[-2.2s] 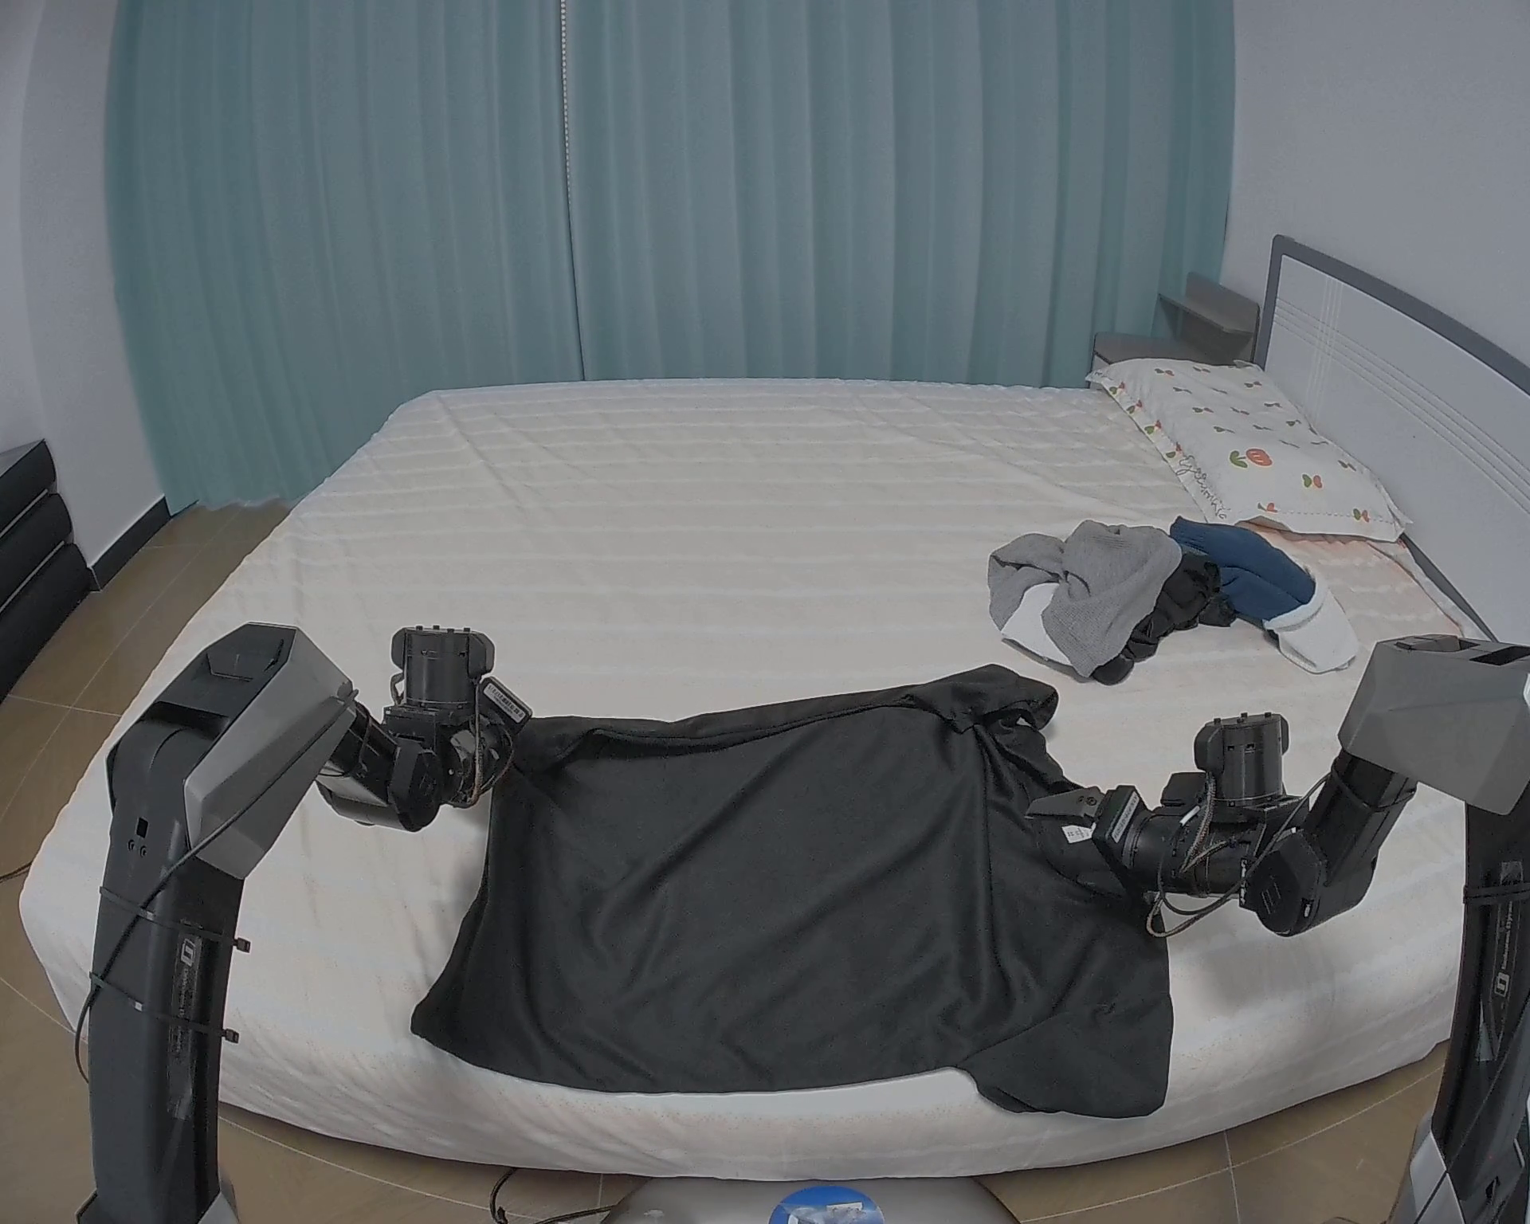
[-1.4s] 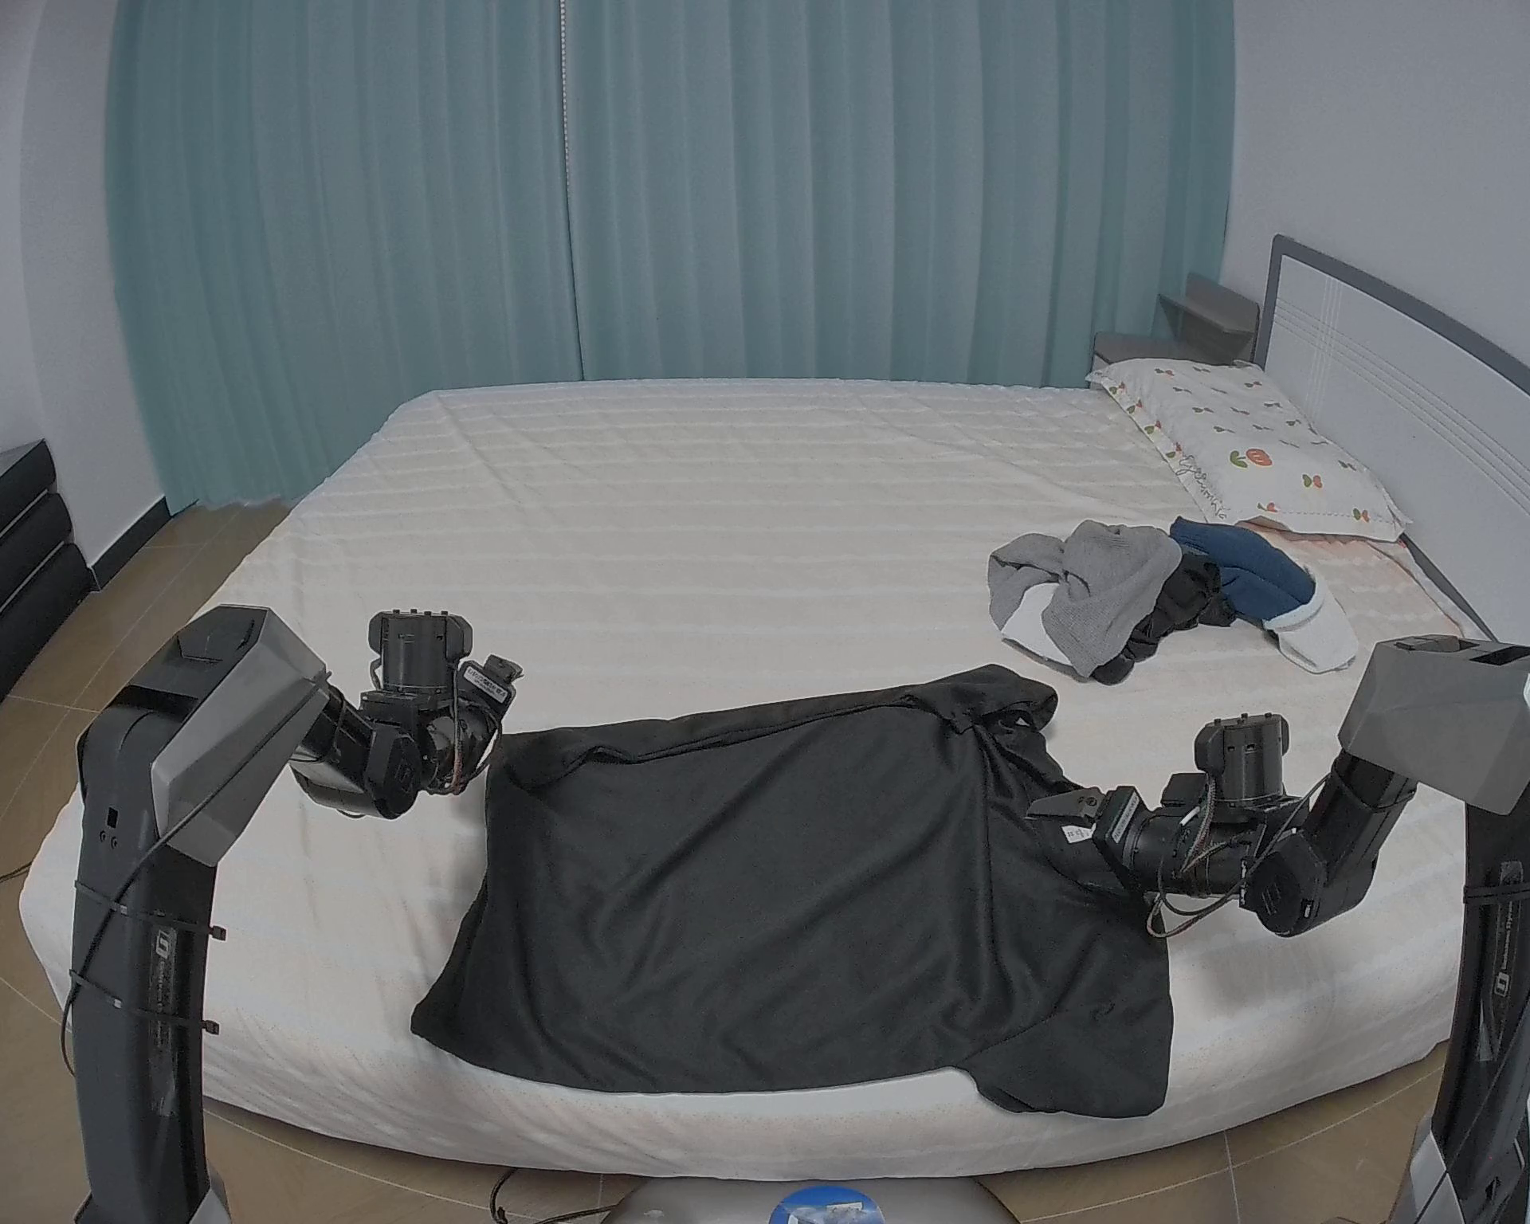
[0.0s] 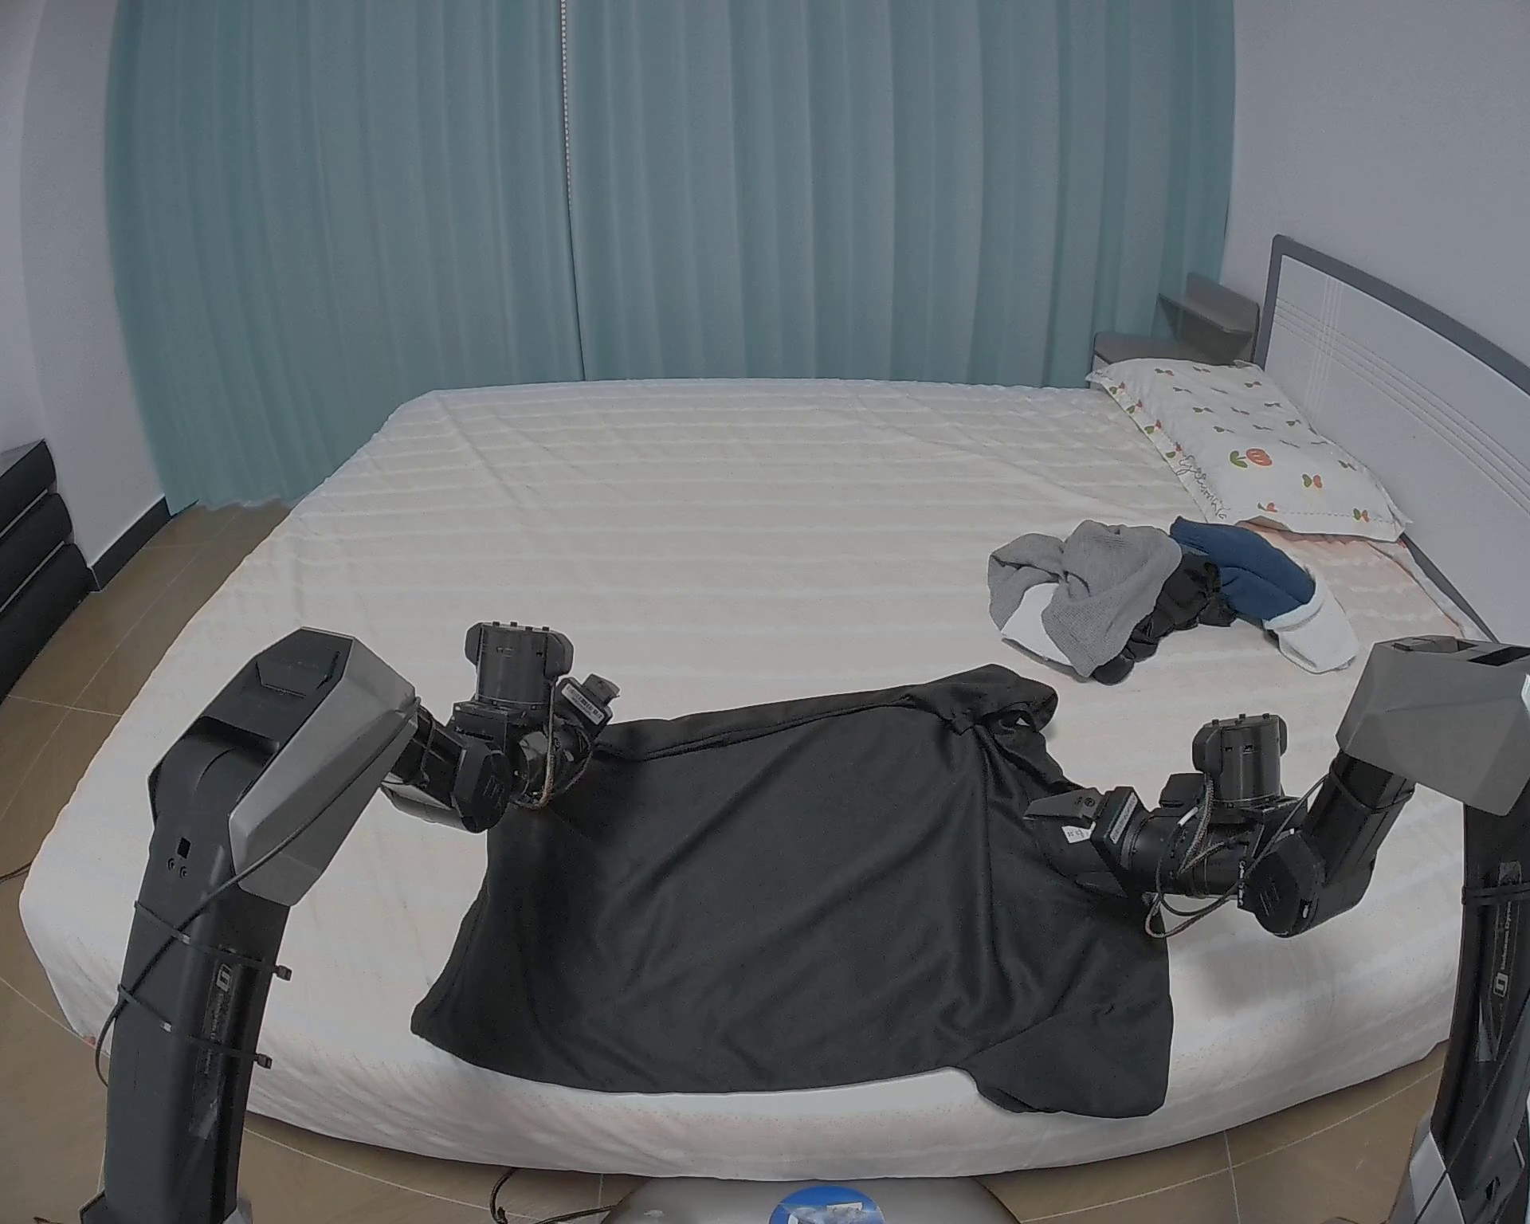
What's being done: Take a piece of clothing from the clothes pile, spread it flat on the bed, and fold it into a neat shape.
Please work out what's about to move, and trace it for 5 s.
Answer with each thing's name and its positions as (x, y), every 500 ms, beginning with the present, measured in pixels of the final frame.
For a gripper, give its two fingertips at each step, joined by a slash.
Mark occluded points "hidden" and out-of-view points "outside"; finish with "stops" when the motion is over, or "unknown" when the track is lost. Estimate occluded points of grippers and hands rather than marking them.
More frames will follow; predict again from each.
black T-shirt: (808, 899) (806, 896) (806, 896) (804, 895) (803, 892) (801, 890) (801, 889) (801, 888) (801, 874) (800, 831) (799, 825)
robot's left gripper: (551, 766)/(608, 694) (499, 700)/(533, 617) (458, 719)/(489, 637) (485, 738)/(528, 661) (506, 715)/(514, 703) (483, 698)/(485, 694) (481, 719)/(488, 708) (459, 762)/(505, 685) (450, 769)/(499, 685) (453, 827)/(509, 742) (420, 940)/(494, 874)
robot's right gripper: (1033, 801)/(1082, 867) (1033, 805)/(1082, 870) (1034, 807)/(1082, 872) (1033, 803)/(1081, 868) (1033, 804)/(1081, 869) (1033, 804)/(1081, 869) (1034, 804)/(1082, 869) (1046, 793)/(1093, 859) (1090, 757)/(1133, 828) stops

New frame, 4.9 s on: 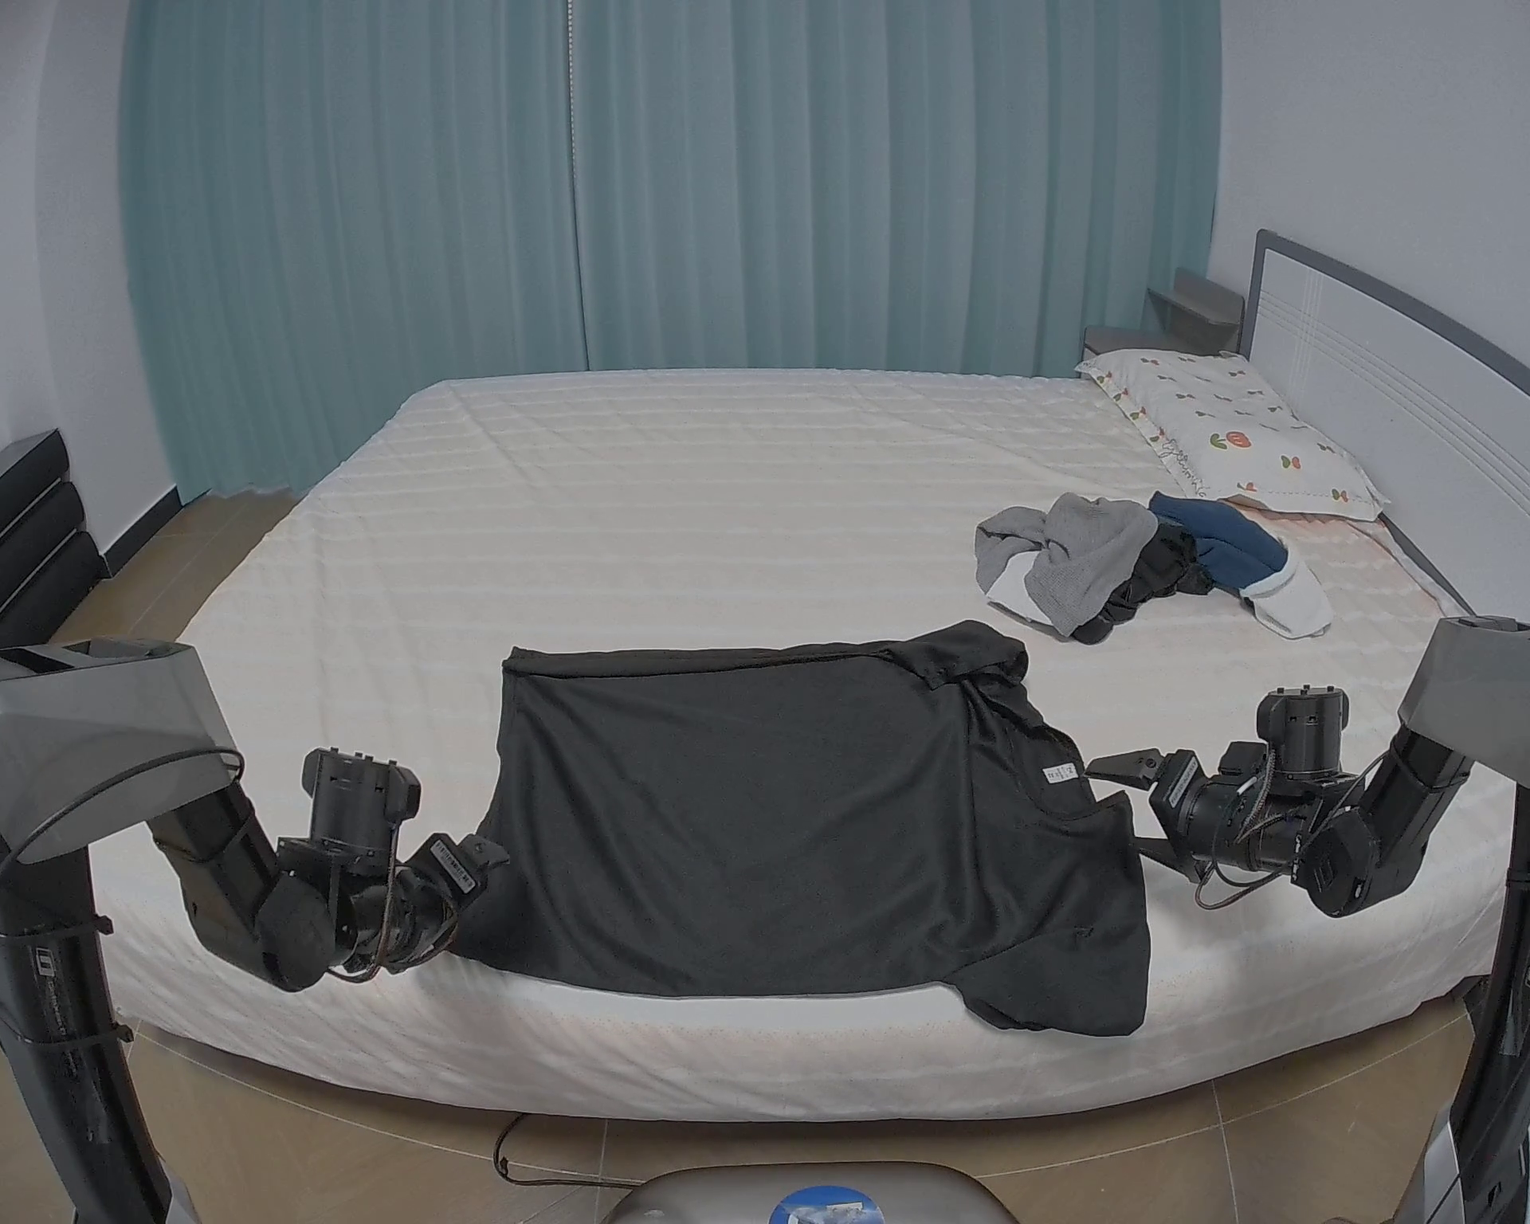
robot's left gripper: (428, 931)/(499, 860) (414, 951)/(491, 888) (457, 934)/(473, 921) (440, 942)/(445, 939) (403, 981)/(408, 978) stops
robot's right gripper: (1093, 760)/(1135, 831) (1093, 763)/(1135, 834) (1087, 759)/(1131, 830) (1085, 783)/(1142, 842) (1098, 854)/(1162, 901) (1083, 864)/(1146, 910) (1101, 878)/(1108, 883) (1082, 799)/(1085, 801) (1069, 794)/(1083, 807) (1073, 804)/(1127, 851) (1042, 878)/(1107, 913)

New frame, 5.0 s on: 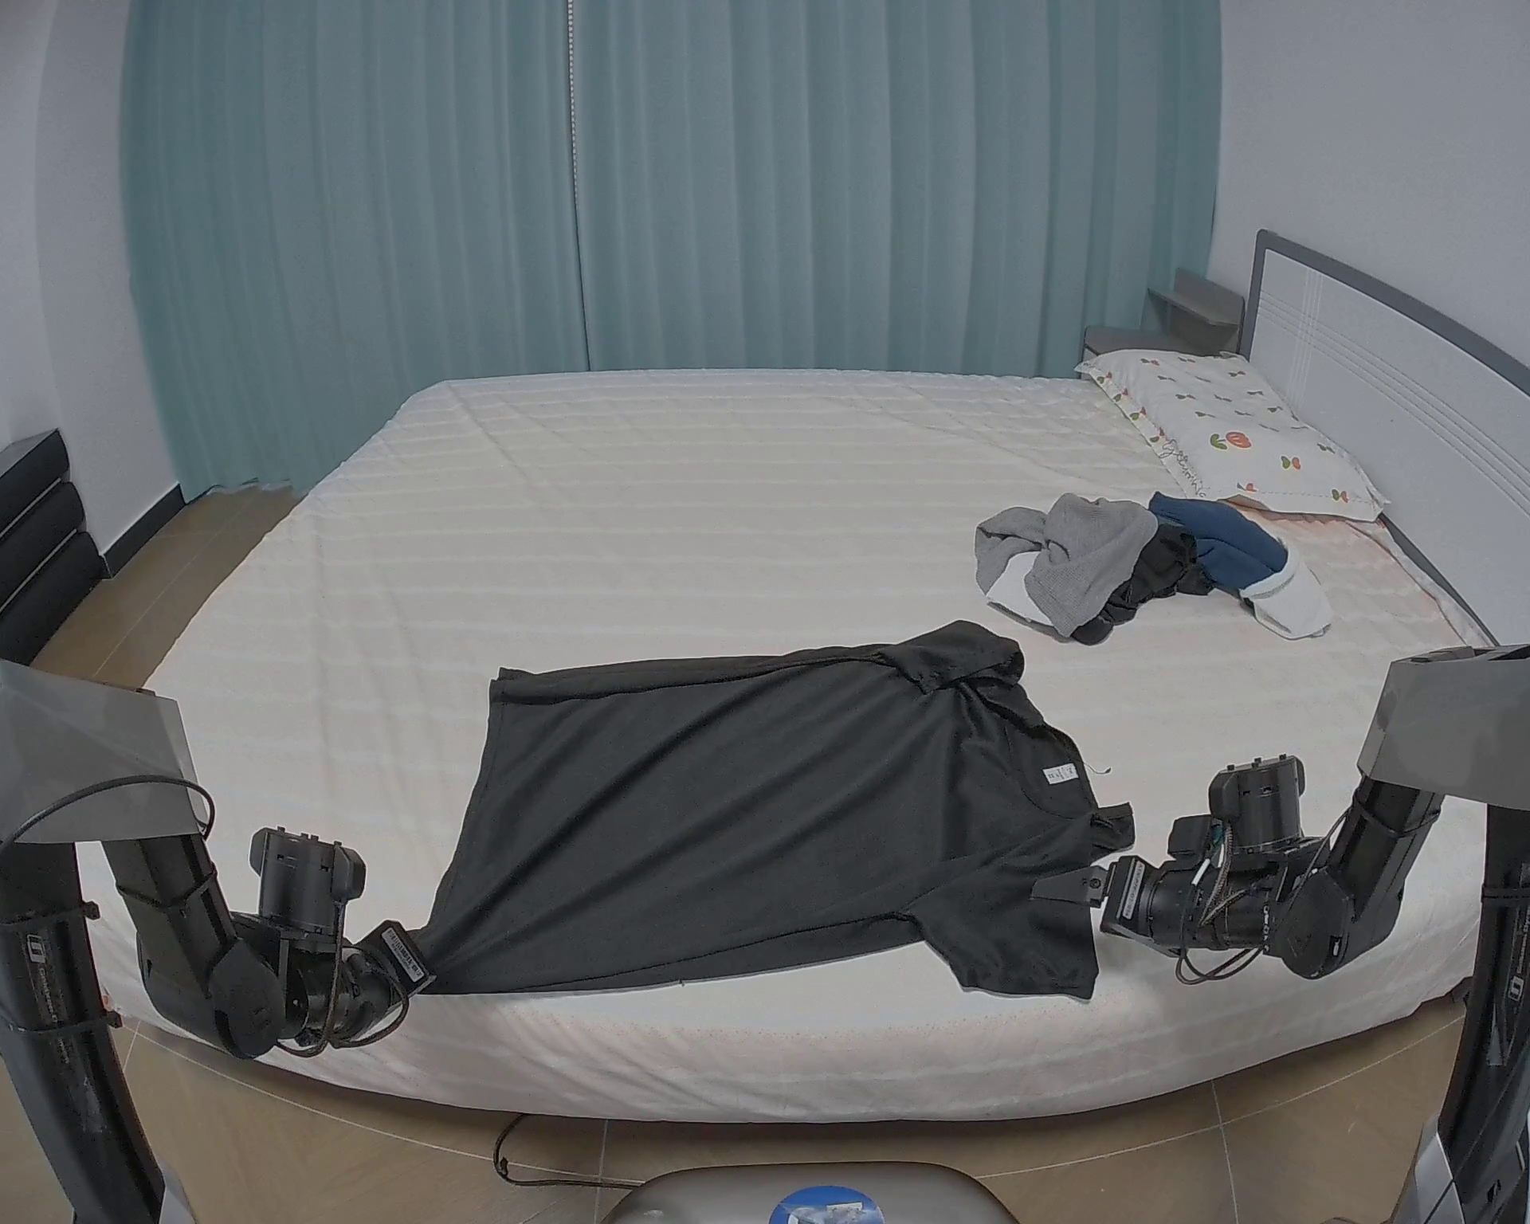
black T-shirt: (774, 818) (780, 829) (785, 840) (782, 850) (779, 853) (779, 853) (779, 853) (779, 853) (784, 852) (800, 858) (814, 890)
robot's left gripper: (407, 982)/(412, 979) (407, 982)/(411, 978) (403, 983)/(407, 980) (395, 1012)/(400, 1009) (358, 1029)/(443, 984) (356, 1001)/(439, 950) (356, 994)/(437, 940) (357, 993)/(437, 939) (360, 986)/(437, 927) (365, 976)/(437, 910) (376, 975)/(448, 908)
robot's right gripper: (1042, 878)/(1107, 913) (1065, 931)/(1072, 934) (1127, 990)/(1131, 990) (1136, 1022)/(1141, 1021) (1092, 983)/(1173, 982) (1086, 883)/(1160, 908) (1121, 914)/(1131, 917) (1124, 929)/(1142, 933) (1092, 855)/(1161, 900) (1094, 797)/(1152, 859) (1088, 802)/(1147, 863)

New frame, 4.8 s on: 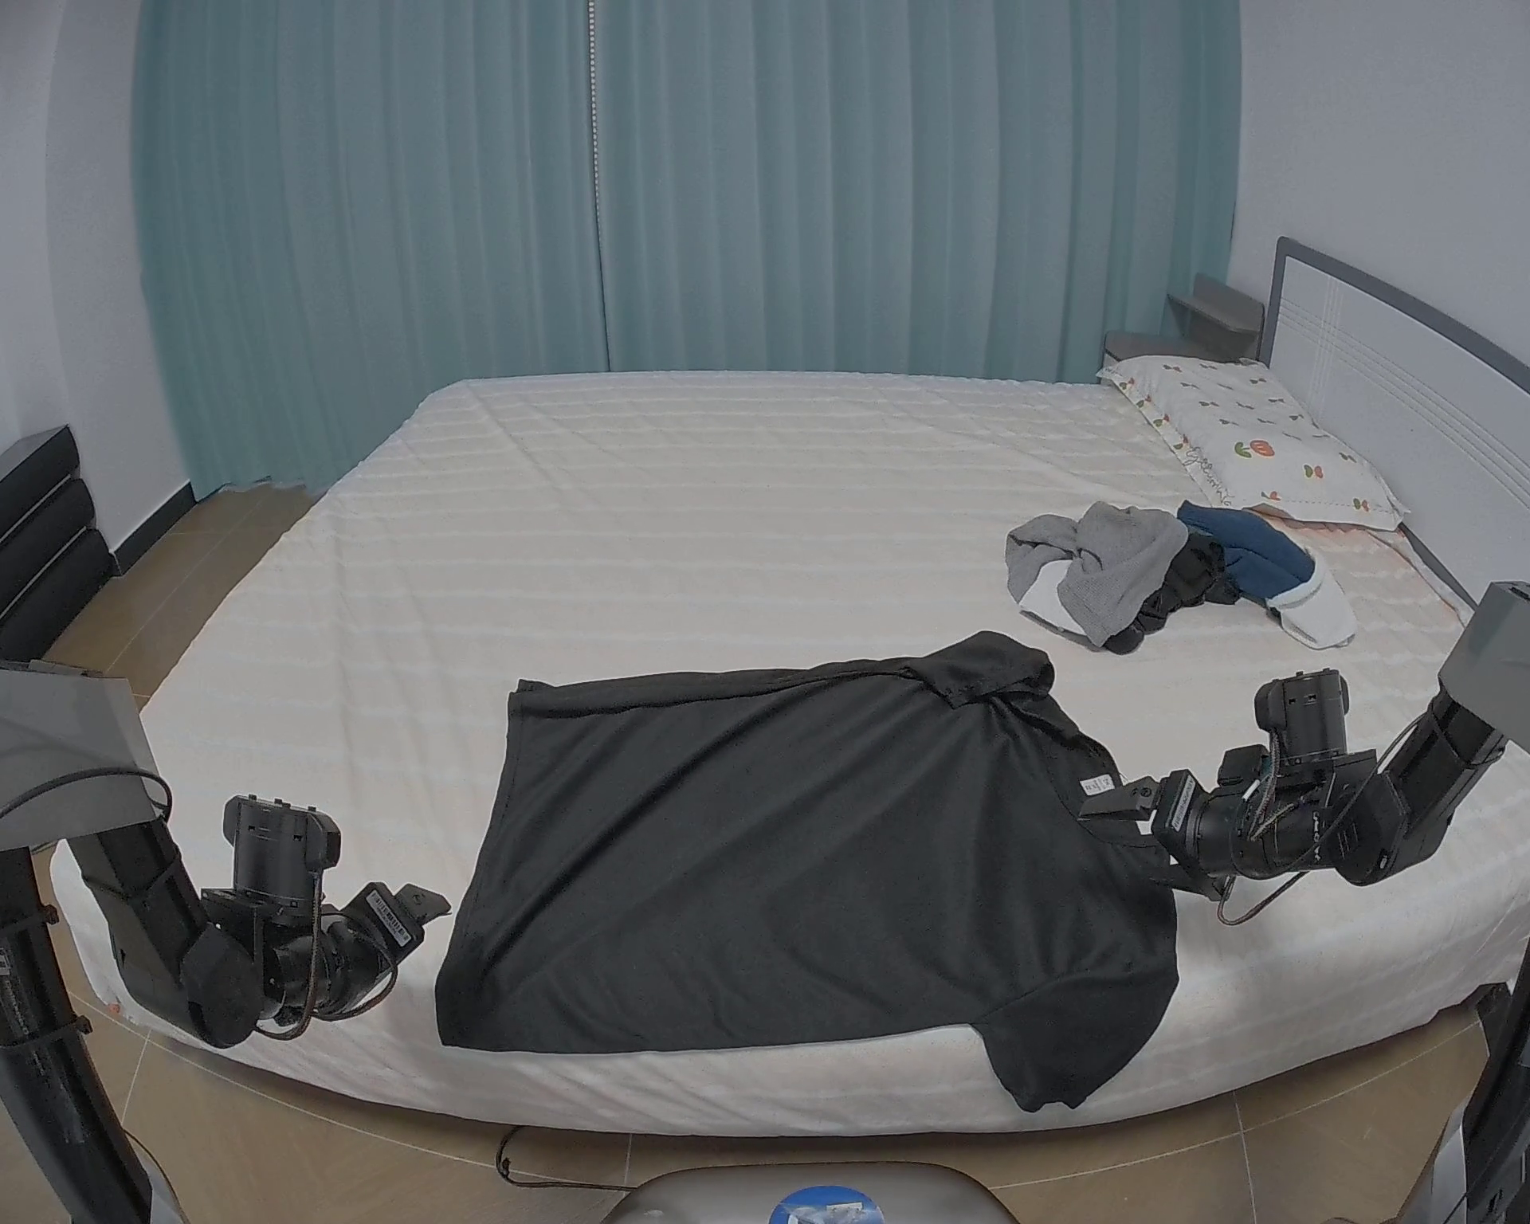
black T-shirt: (813, 865) (812, 918) (796, 929) (779, 932) stops
robot's left gripper: (372, 975)/(444, 908) (385, 973)/(455, 902) (393, 979)/(463, 908) (394, 882)/(459, 804) (428, 731)/(487, 656) (446, 757)/(502, 690) (467, 745)/(483, 726) (448, 705)/(451, 701) (447, 693)/(450, 689) (427, 737)/(472, 679) (420, 772)/(468, 700)
robot's right gripper: (1089, 801)/(1148, 862) (1084, 805)/(1142, 866) (1084, 806)/(1142, 868) (1074, 793)/(1124, 865) (1058, 770)/(1098, 844) (1049, 802)/(1087, 873) (1047, 807)/(1085, 877) (1047, 806)/(1085, 877) (1047, 806)/(1085, 877) (1047, 806)/(1085, 876) (1046, 785)/(1089, 856)

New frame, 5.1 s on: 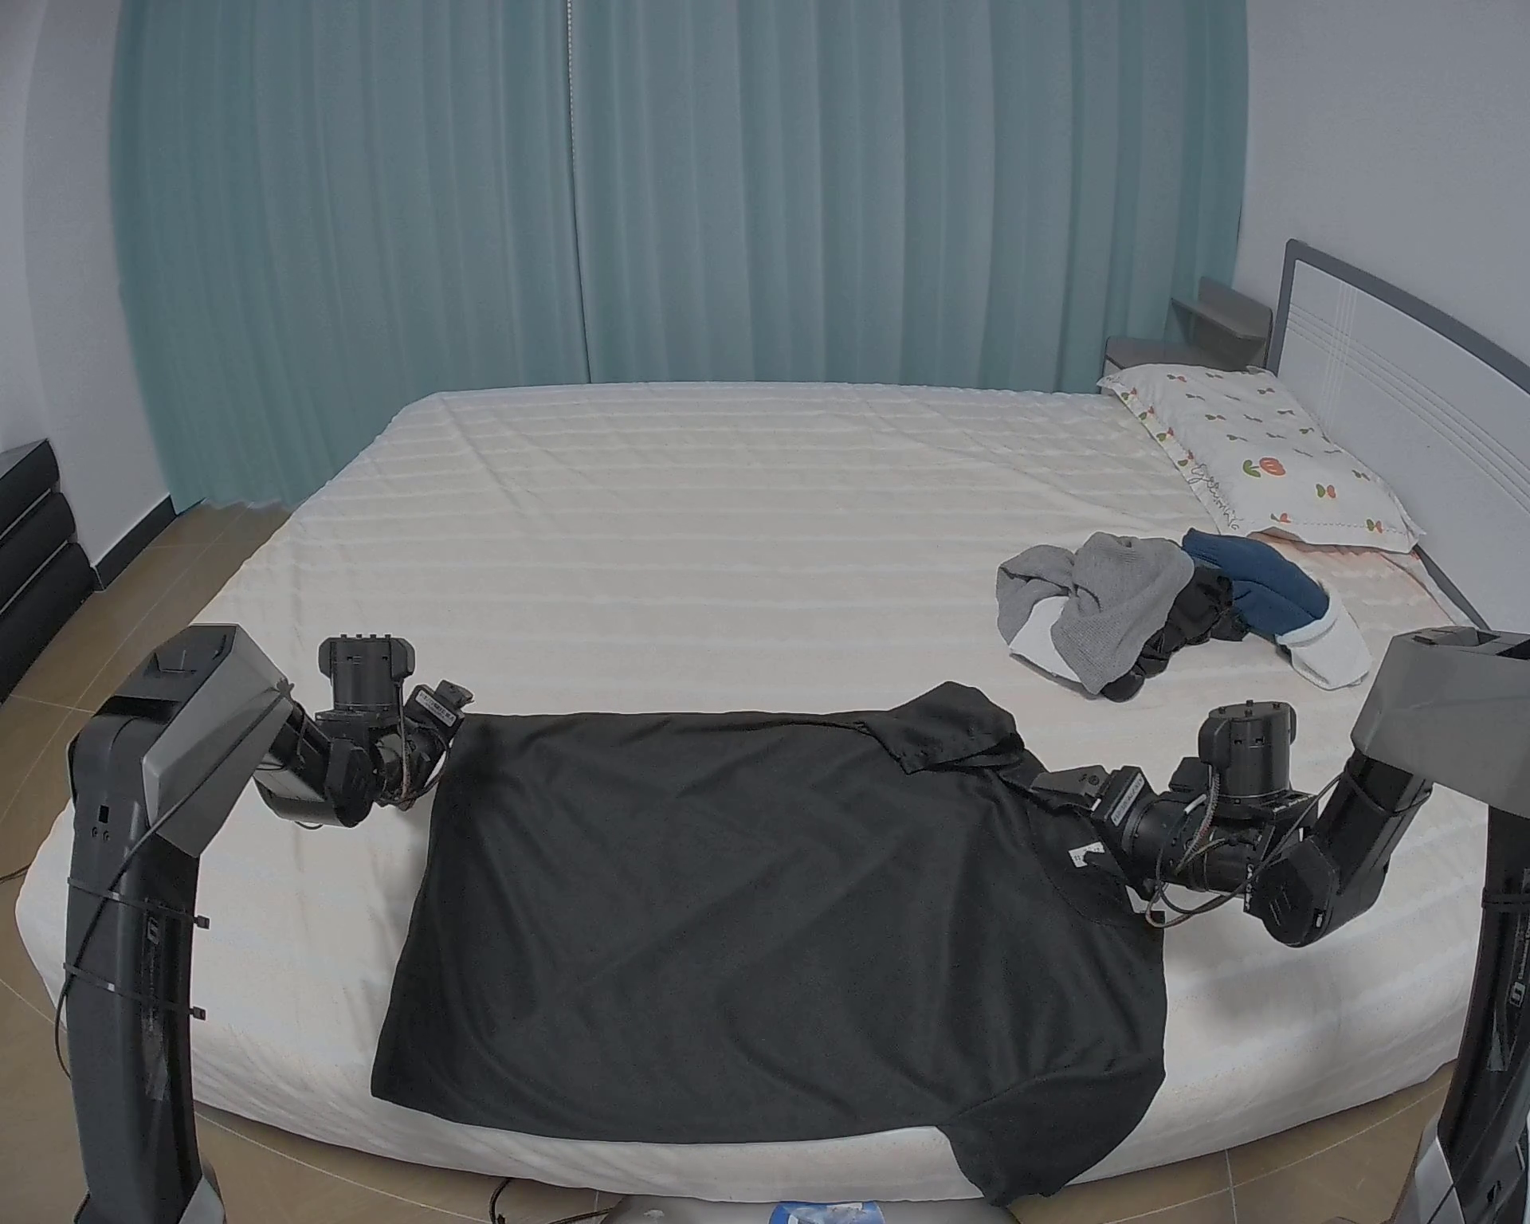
robot's right gripper: (1040, 774)/(1089, 845) (963, 699)/(1030, 765) (883, 734)/(963, 779) (882, 668)/(957, 713) (966, 629)/(1037, 665) (988, 627)/(1060, 663) (984, 730)/(1064, 748) (1025, 726)/(1048, 731) (1053, 696)/(1057, 698) (1068, 672)/(1072, 673) (1049, 671)/(1103, 689)

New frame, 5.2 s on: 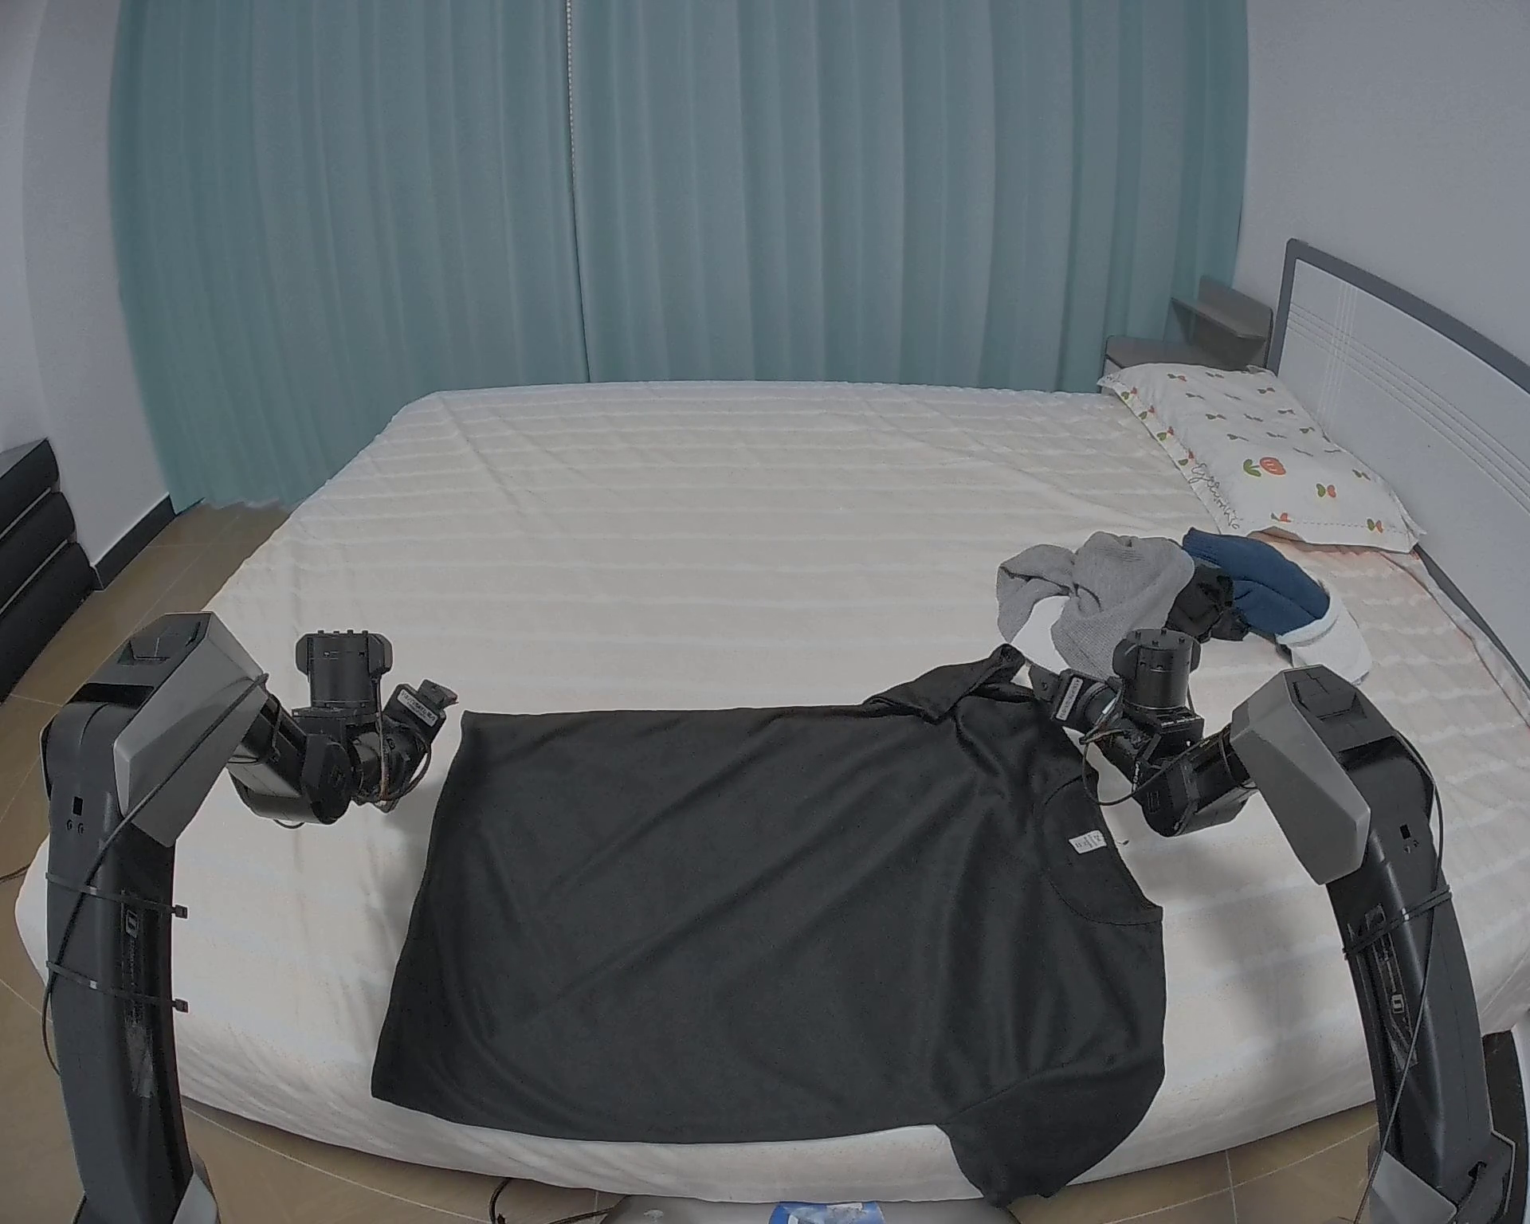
black T-shirt: (777, 920) (777, 920) (777, 920) (777, 920) (777, 920) (777, 920) (777, 920) (777, 912) (778, 893) (779, 873) (779, 868)
robot's left gripper: (405, 777)/(451, 701) (405, 778)/(450, 702) (406, 778)/(452, 702) (407, 778)/(452, 702) (406, 778)/(452, 703) (407, 782)/(453, 707) (408, 787)/(455, 710) (400, 766)/(452, 681) (395, 900)/(449, 817) (405, 951)/(456, 868) (400, 961)/(457, 886)
robot's right gripper: (1039, 660)/(1112, 687) (1018, 686)/(1069, 702) (1052, 674)/(1056, 675) (1055, 664)/(1059, 665) (1034, 660)/(1106, 686) (1051, 693)/(1126, 718) (1072, 737)/(1148, 768) (1110, 783)/(1175, 829) (1124, 833)/(1175, 884) (1108, 886)/(1155, 939) (1104, 893)/(1151, 946)

